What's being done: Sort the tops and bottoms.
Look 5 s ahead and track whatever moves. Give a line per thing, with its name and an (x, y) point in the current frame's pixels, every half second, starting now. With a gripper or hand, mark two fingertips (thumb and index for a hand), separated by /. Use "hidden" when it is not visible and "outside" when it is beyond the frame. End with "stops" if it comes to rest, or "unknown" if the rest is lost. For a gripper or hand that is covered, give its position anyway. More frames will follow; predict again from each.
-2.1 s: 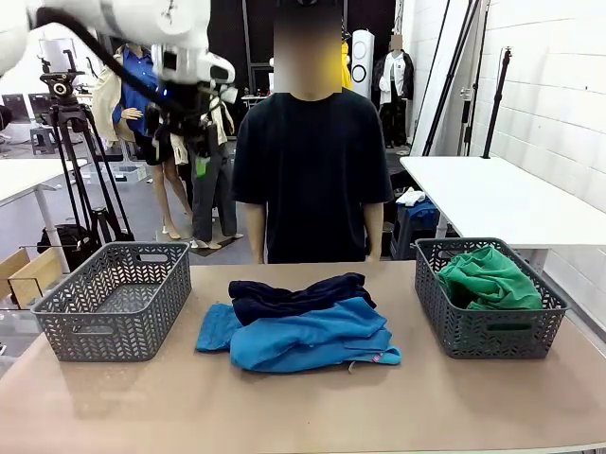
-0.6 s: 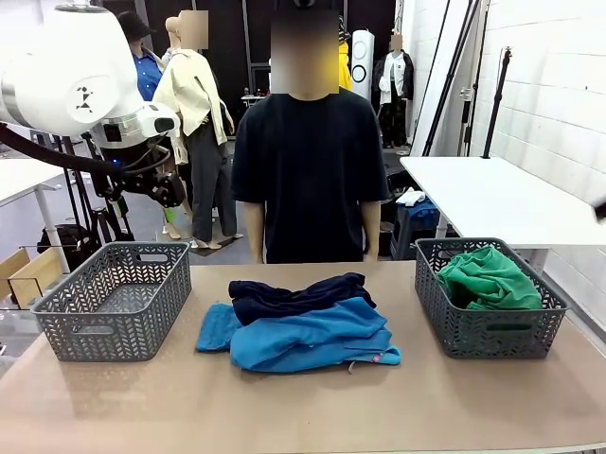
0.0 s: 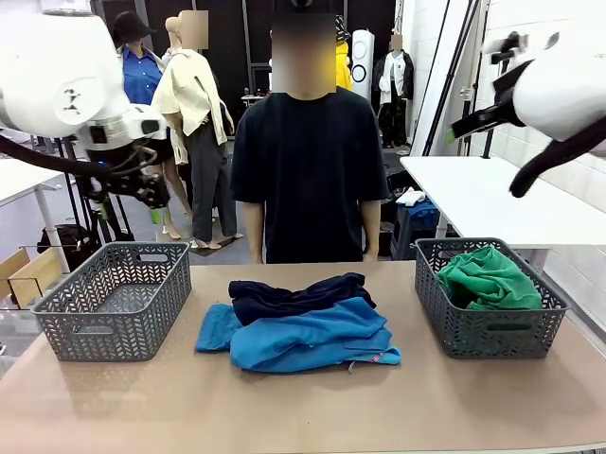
robot's left gripper: (153, 222)/(109, 217) (81, 227)/(32, 228) stops
robot's right gripper: (480, 129)/(446, 138) (401, 145)/(375, 155) (340, 219)/(317, 234) (347, 201)/(324, 214) (310, 243)/(298, 263) (290, 276)/(282, 298) (284, 289)/(276, 310) (285, 303)/(278, 326) (287, 304)/(279, 325) (283, 308)/(279, 320) (280, 307)/(279, 309)

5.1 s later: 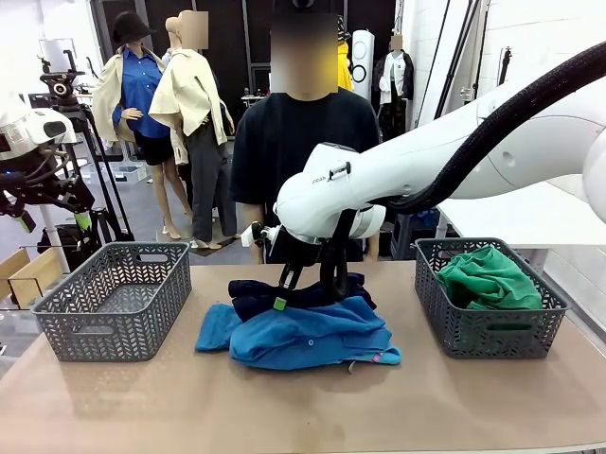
navy blue garment: (299, 296) (299, 296) (299, 296) (299, 296) (299, 296) (300, 292) (315, 252) (352, 205) (353, 161) (354, 164) (345, 164)
robot's right gripper: (280, 307)/(279, 308) (280, 304)/(277, 310) (280, 301)/(276, 308) (278, 299)/(275, 305) (275, 300)/(275, 301) (279, 291)/(279, 291) (312, 203)/(312, 204) (348, 106)/(347, 107) (339, 34)/(338, 35) stops

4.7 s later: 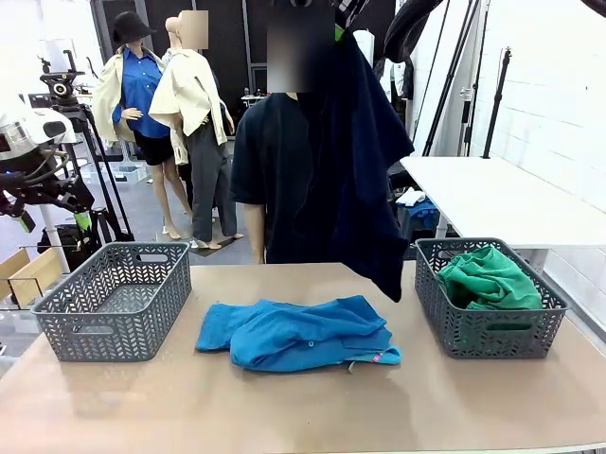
navy blue garment: (354, 166) (339, 163) (348, 165) (358, 157) (367, 150) (357, 152) (408, 138) (476, 118) (501, 154) (507, 207) (499, 241)
hand on the right: outside (378, 173)/(379, 184) (458, 212)/(477, 227) (454, 212)/(476, 229) (451, 212)/(476, 230) (444, 209)/(468, 227) outside outside (445, 207)/(465, 226) stops
robot's right gripper: (337, 35)/(336, 36) (337, 35)/(336, 36) (337, 35)/(336, 36) (337, 35)/(336, 36) (357, 26)/(356, 27) (354, 28)/(353, 29) (391, 15)/(390, 16) outside/(474, 0) (516, 55)/(514, 56) (508, 143)/(507, 143) (489, 209)/(487, 210)

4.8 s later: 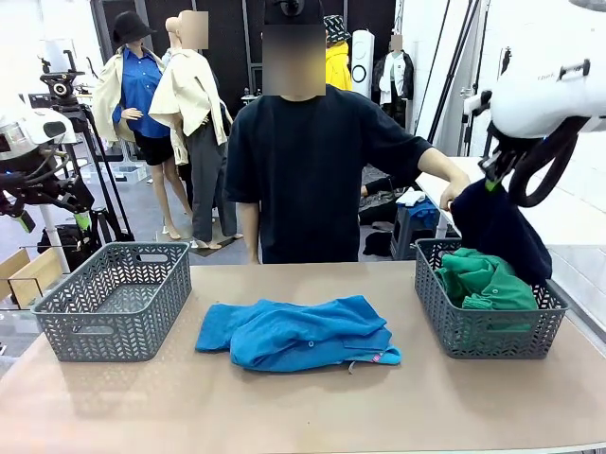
navy blue garment: (500, 235) (498, 250) (497, 262) stops
hand on the right: (445, 207)/(465, 227) (445, 207)/(465, 228) (445, 207)/(466, 228) (412, 220)/(427, 233) outside outside outside outside outside outside outside
robot's left gripper: (83, 227)/(34, 229) (83, 227)/(34, 229) (83, 227)/(34, 229) (83, 227)/(34, 229) (83, 227)/(34, 229) (83, 227)/(34, 229) (83, 227)/(34, 229) (83, 227)/(34, 229) (83, 227)/(34, 229) (118, 216)/(75, 213) (239, 238)/(217, 226)
robot's right gripper: (493, 187)/(491, 187) (485, 242)/(484, 242) (489, 252)/(483, 254) (499, 232)/(477, 241) (517, 203)/(485, 213) (595, 171)/(554, 182) outside outside outside stops

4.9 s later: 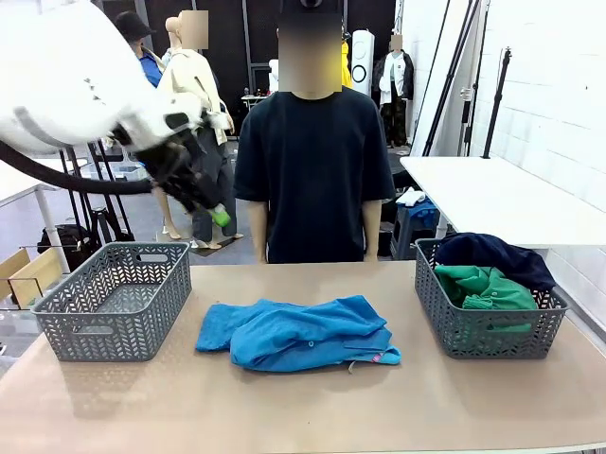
blue polo shirt: (294, 333) (294, 333) (294, 333) (294, 333) (294, 333) (294, 334) (294, 334) (297, 330) (300, 316) (302, 253) (304, 188)
robot's left gripper: (224, 224)/(197, 213) (264, 298)/(251, 280) (267, 308)/(255, 288) (273, 327)/(259, 305) (277, 349)/(264, 323) (277, 351)/(266, 325) (274, 344)/(268, 331) (273, 340)/(273, 338) (283, 286)/(283, 284) (292, 178)/(291, 176) (296, 64)/(295, 63)

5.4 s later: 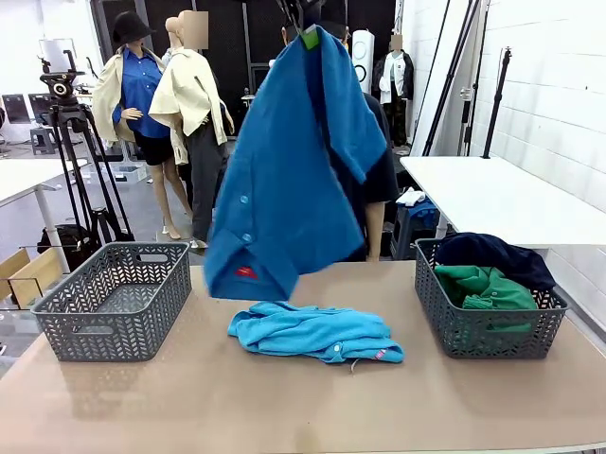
blue polo shirt: (292, 174) (333, 176) (304, 177) (309, 175) (314, 173) (323, 176) (312, 173) (237, 128) (125, 165) (116, 218) (113, 246)
hand on the left: outside (256, 230)/(247, 236) (148, 187)/(133, 192) (145, 199)/(129, 210) (141, 210)/(126, 228) (139, 215)/(125, 236) (143, 211)/(129, 232) (149, 209)/(134, 229) (151, 206)/(137, 227) stops
robot's left gripper: (312, 45)/(311, 44) (314, 52)/(313, 50) (314, 52)/(313, 50) (314, 51)/(313, 50) (314, 51)/(313, 50) (314, 51)/(313, 50) (312, 51)/(311, 50) outside (103, 30)/(102, 28) (92, 110)/(90, 109) (93, 179)/(91, 178)

